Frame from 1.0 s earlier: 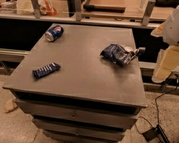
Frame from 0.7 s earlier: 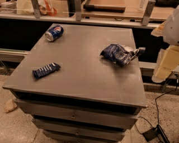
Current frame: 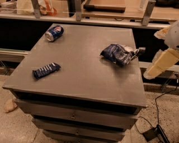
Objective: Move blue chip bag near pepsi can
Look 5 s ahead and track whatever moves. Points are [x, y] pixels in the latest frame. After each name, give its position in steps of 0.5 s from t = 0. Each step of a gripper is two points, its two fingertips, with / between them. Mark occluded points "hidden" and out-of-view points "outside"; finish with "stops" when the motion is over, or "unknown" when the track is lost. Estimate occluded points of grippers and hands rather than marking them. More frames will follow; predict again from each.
blue chip bag: [121, 54] [121, 54] [121, 54] [121, 54] [121, 54] [121, 55] [120, 55] [117, 54] [107, 51] [96, 45] [86, 42]
robot gripper: [146, 77]/[155, 35] [138, 74]/[154, 38] [133, 72]/[154, 38] [127, 72]/[147, 39] [121, 73]/[137, 38] [120, 71]/[132, 43] [119, 69]/[127, 48] [115, 64]/[120, 51] [108, 55]/[109, 50] [94, 48]/[95, 44] [83, 44]/[84, 39]

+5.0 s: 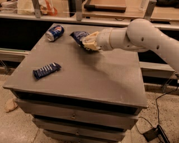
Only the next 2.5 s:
blue chip bag: [86, 42] [78, 39] [74, 38] [71, 38] [69, 39] [70, 38]
robot gripper: [83, 44]/[84, 39] [74, 41]/[75, 37] [70, 42]/[71, 35] [67, 44]/[70, 33] [65, 47]/[69, 31] [80, 48]/[92, 21]

